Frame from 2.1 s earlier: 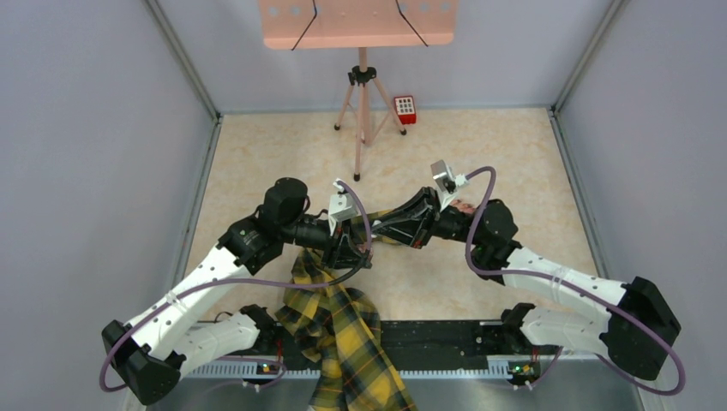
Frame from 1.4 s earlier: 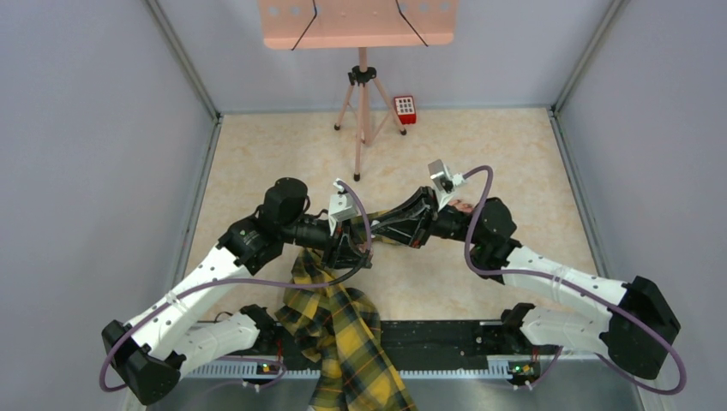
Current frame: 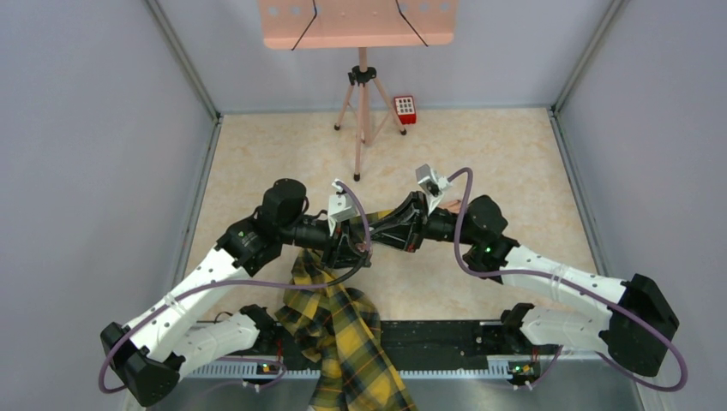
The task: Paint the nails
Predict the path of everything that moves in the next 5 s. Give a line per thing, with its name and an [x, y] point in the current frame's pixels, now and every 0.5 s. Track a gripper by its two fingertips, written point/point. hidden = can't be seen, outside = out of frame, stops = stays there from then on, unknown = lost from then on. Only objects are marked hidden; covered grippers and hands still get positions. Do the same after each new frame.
nail polish bottle with white cap: [365, 242] [360, 243] hidden hidden hidden hidden hidden hidden [362, 252] [362, 257] [360, 251]
robot's left gripper: [370, 255]/[371, 263] [369, 252]/[370, 260] [351, 243]/[355, 251] [322, 230]/[329, 235] [323, 229]/[330, 234] [336, 221]/[343, 227] [338, 219]/[344, 224] [357, 237]/[361, 244] [370, 264]/[369, 272] stops
robot's right gripper: [363, 232]/[363, 230] [360, 235]/[360, 233] [343, 231]/[344, 229] [319, 218]/[321, 217] [321, 215]/[323, 214] [337, 216]/[360, 206] [373, 212]/[402, 202] [388, 222]/[407, 199] [372, 262]/[373, 227] [362, 258]/[359, 233] [358, 258]/[355, 243]

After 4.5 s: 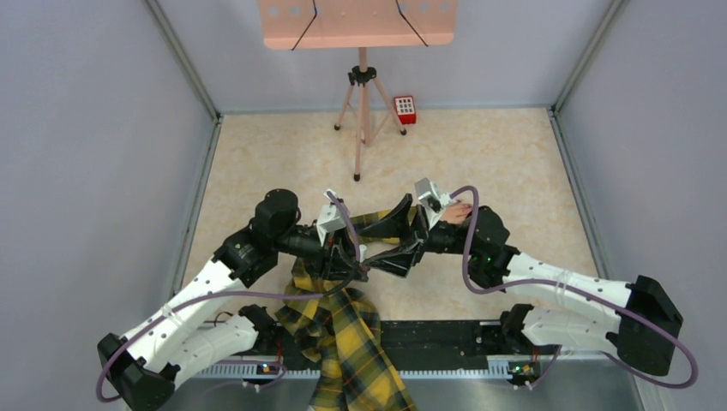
nail polish bottle with white cap: [362, 258] [360, 252] [357, 246] [354, 240] [353, 233] hidden hidden [356, 233] [361, 254] stops
robot's left gripper: [370, 270]/[368, 278] [370, 269]/[369, 277] [370, 267]/[369, 275] [359, 247]/[362, 254] [349, 234]/[354, 240] [347, 232]/[353, 237] [346, 224]/[351, 229] [362, 241]/[365, 248] [368, 267]/[367, 275] stops
robot's right gripper: [363, 259]/[360, 232] [359, 258]/[355, 242] [354, 250]/[354, 248] [348, 232]/[348, 230] [347, 219]/[349, 218] [346, 216]/[348, 216] [347, 217]/[377, 203] [384, 206]/[409, 183] [372, 245]/[377, 212] [363, 261]/[359, 234] [355, 259]/[350, 238]

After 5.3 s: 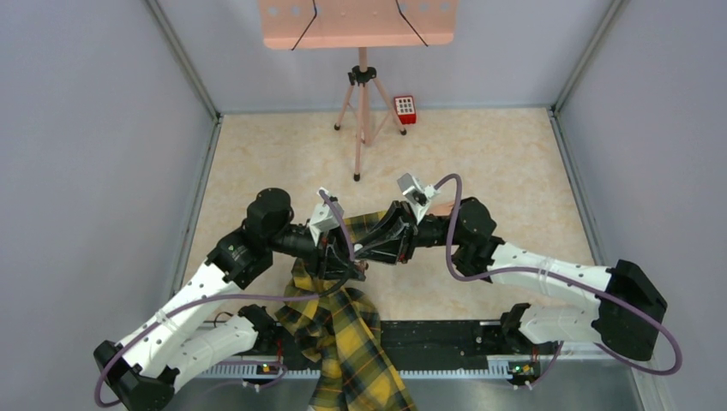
nail polish bottle with white cap: [359, 258] [356, 250] [343, 232] hidden hidden hidden hidden [357, 242] [357, 250] stops
robot's left gripper: [367, 268]/[366, 277] [362, 256]/[363, 264] [348, 238]/[352, 245] [319, 226]/[326, 230] [314, 225]/[322, 229] [320, 217]/[327, 221] [323, 208]/[331, 212] [360, 240]/[362, 248] [366, 262]/[365, 271] stops
robot's right gripper: [352, 252]/[351, 247] [349, 243]/[349, 241] [337, 228]/[337, 226] [313, 216]/[315, 214] [311, 213]/[312, 212] [316, 212]/[336, 199] [349, 220]/[374, 202] [376, 235]/[389, 206] [364, 255]/[363, 227] [356, 251]/[352, 232] [348, 250]/[346, 243]

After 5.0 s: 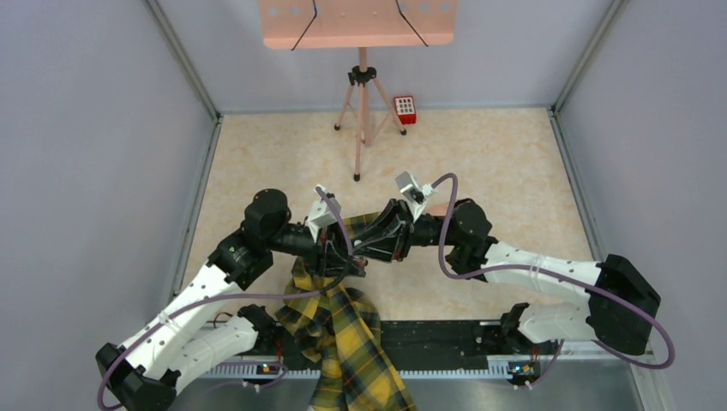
nail polish bottle with white cap: [358, 254] [353, 251] [340, 232] hidden hidden hidden [358, 252] [358, 260] stops
robot's left gripper: [367, 264]/[366, 273] [361, 258]/[362, 266] [343, 236]/[348, 243] [321, 229]/[328, 234] [330, 225]/[337, 230] [342, 223]/[347, 229] [366, 255]/[366, 263] [368, 273]/[365, 282] [368, 274]/[366, 283] [369, 272]/[367, 280] [367, 268]/[366, 277]
robot's right gripper: [348, 250]/[346, 244] [342, 246]/[342, 242] [328, 224]/[330, 222] [312, 214]/[315, 213] [317, 210]/[325, 206] [341, 211]/[367, 194] [373, 238]/[380, 206] [368, 266]/[358, 233] [358, 268]/[348, 247] [352, 264]/[346, 252] [346, 259]/[345, 255]

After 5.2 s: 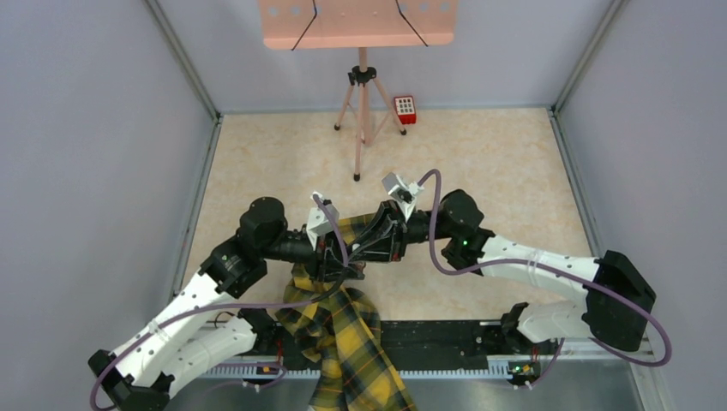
nail polish bottle with white cap: [356, 258] hidden hidden hidden hidden hidden [344, 224] [358, 240] [360, 253] stops
robot's left gripper: [365, 265]/[364, 273] [351, 246]/[355, 254] [327, 233]/[334, 238] [313, 231]/[321, 235] [324, 226]/[331, 231] [330, 219]/[337, 224] [343, 223]/[349, 228] [367, 253]/[368, 261] [368, 263]/[366, 271] stops
robot's right gripper: [344, 256]/[343, 253] [335, 239]/[335, 236] [317, 224]/[319, 222] [310, 218]/[313, 218] [317, 212]/[329, 208] [331, 214]/[358, 200] [369, 216]/[392, 201] [383, 262]/[381, 225] [377, 274]/[365, 238] [361, 261]/[353, 239] [353, 253]/[352, 251]

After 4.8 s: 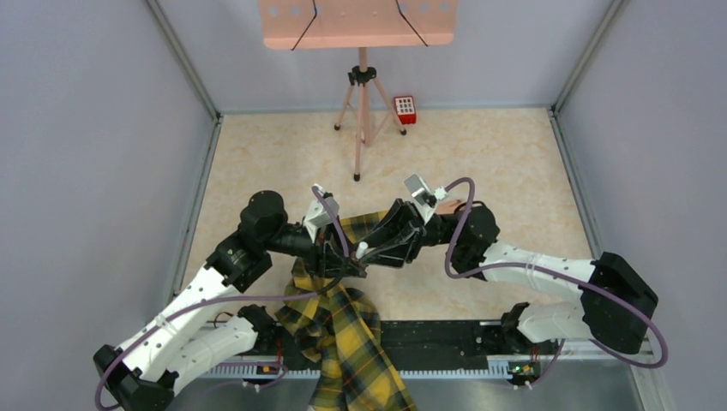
nail polish bottle with white cap: [360, 255] [356, 253] [350, 242] hidden hidden hidden [347, 223] [362, 247] [361, 252] [360, 251] [353, 240]
robot's left gripper: [368, 264]/[367, 273] [365, 262]/[365, 271] [352, 242]/[356, 249] [328, 226]/[335, 231] [321, 222]/[328, 226] [343, 223]/[349, 229] [349, 228]/[354, 234] [367, 255]/[367, 263] [367, 261]/[366, 270] [367, 261]/[366, 269] [359, 241]/[361, 248]
robot's right gripper: [358, 259]/[353, 248] [350, 251]/[349, 248] [340, 233]/[340, 231] [323, 214]/[324, 213] [318, 208]/[320, 207] [334, 205]/[355, 197] [371, 202]/[394, 186] [379, 243]/[381, 208] [368, 258]/[362, 231] [355, 246]/[354, 243] [348, 229]/[348, 227]

